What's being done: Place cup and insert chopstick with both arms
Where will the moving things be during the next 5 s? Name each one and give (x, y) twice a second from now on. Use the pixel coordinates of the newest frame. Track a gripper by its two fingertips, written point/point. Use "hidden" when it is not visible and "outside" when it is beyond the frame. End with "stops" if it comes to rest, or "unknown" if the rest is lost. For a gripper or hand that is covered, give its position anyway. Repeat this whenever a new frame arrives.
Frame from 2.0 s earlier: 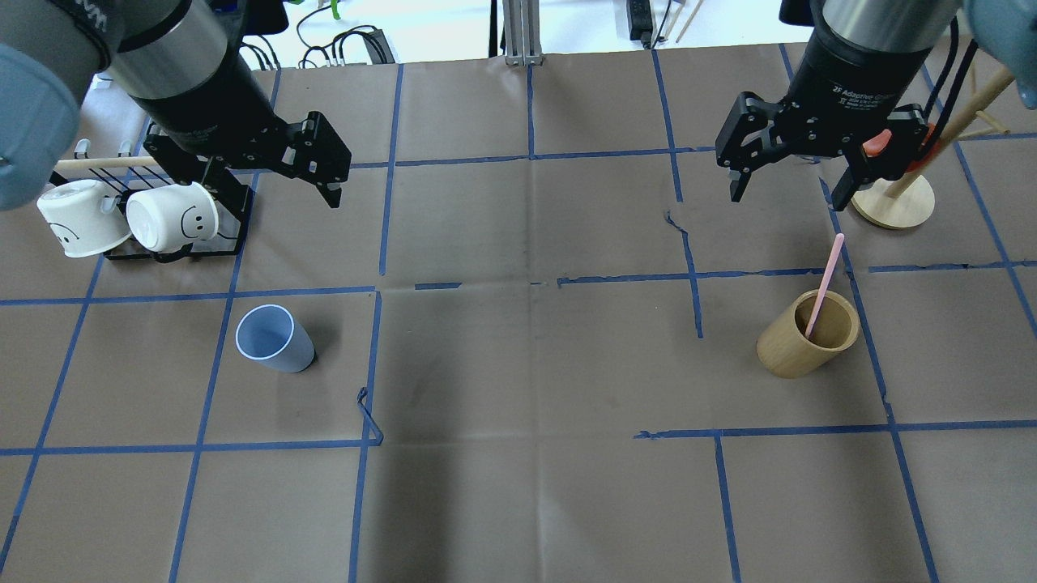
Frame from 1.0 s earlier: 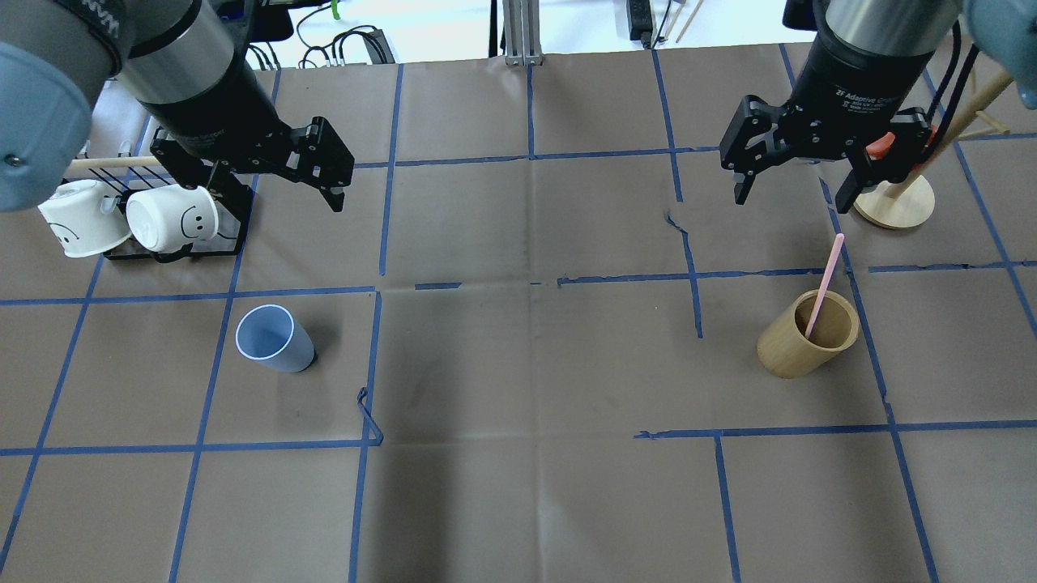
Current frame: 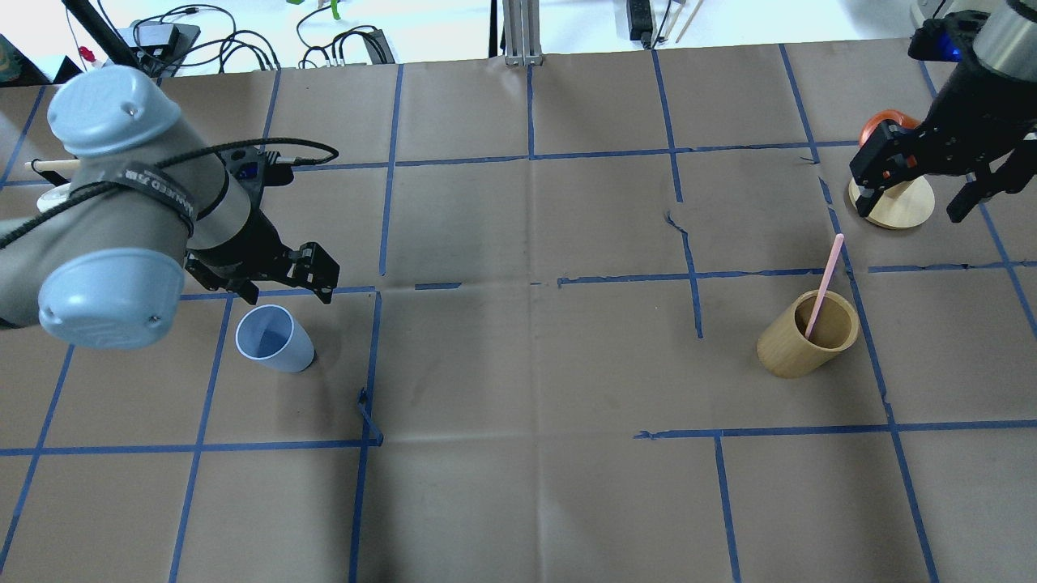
light blue cup: (275, 338) (275, 338) (284, 327) (298, 308) (336, 280) (455, 258) (524, 259) (535, 261) stops
pink chopstick: (822, 295) (822, 295) (822, 295) (822, 295) (822, 295) (822, 295) (822, 295) (830, 274) (853, 241) (856, 194) (794, 164)
robot's left gripper: (258, 296)/(326, 295) (269, 335)/(331, 335) (287, 339)/(327, 338) (300, 328)/(304, 328) (358, 270)/(361, 269) (489, 241)/(491, 240) (548, 243)/(550, 242) (537, 253)/(562, 245) (506, 226)/(556, 212) (403, 200)/(468, 196) (287, 196)/(372, 196)
robot's right gripper: (863, 210)/(948, 215) (801, 214)/(878, 217) (800, 229)/(876, 230) (802, 238)/(878, 239) (806, 238)/(870, 238) (821, 241)/(851, 241) (832, 240)/(839, 241) (841, 217)/(848, 217) (877, 164)/(885, 164) (892, 106)/(901, 106) (825, 80)/(834, 80)

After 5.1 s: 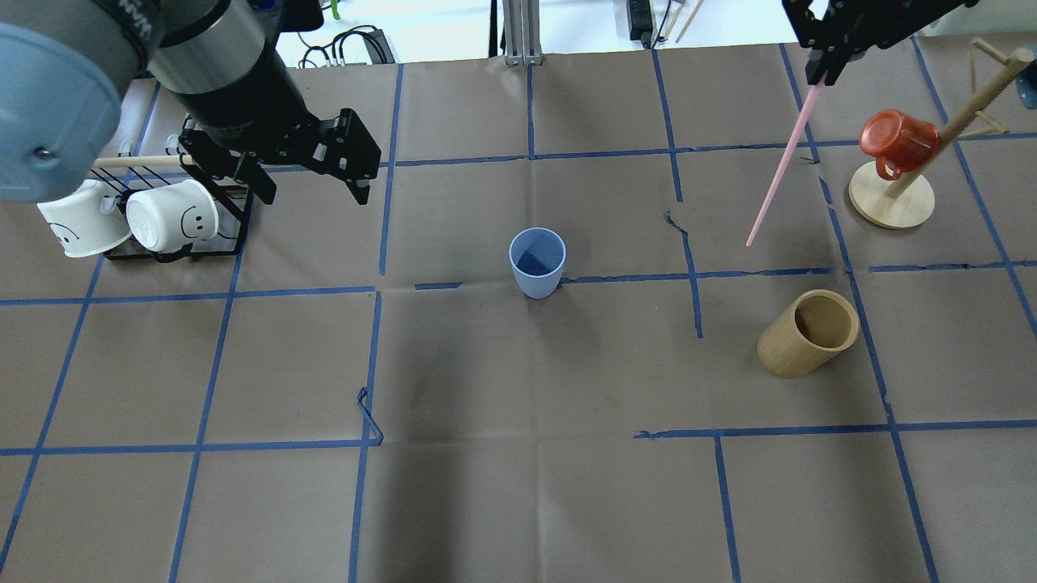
pink chopstick: (783, 160) (666, 148) (564, 152) (553, 178) (545, 204) (546, 214) (550, 223) stops
robot's left gripper: (278, 198)/(363, 197) (253, 201)/(339, 199) stops
robot's right gripper: (810, 79)/(819, 79) (681, 87)/(689, 88) (572, 106)/(580, 108) (545, 134)/(552, 136) (548, 162)/(555, 164) (547, 172)/(556, 174) (541, 145)/(595, 157) (614, 119)/(696, 130) (704, 172)/(794, 175) (719, 209)/(811, 212) (719, 201)/(811, 204)

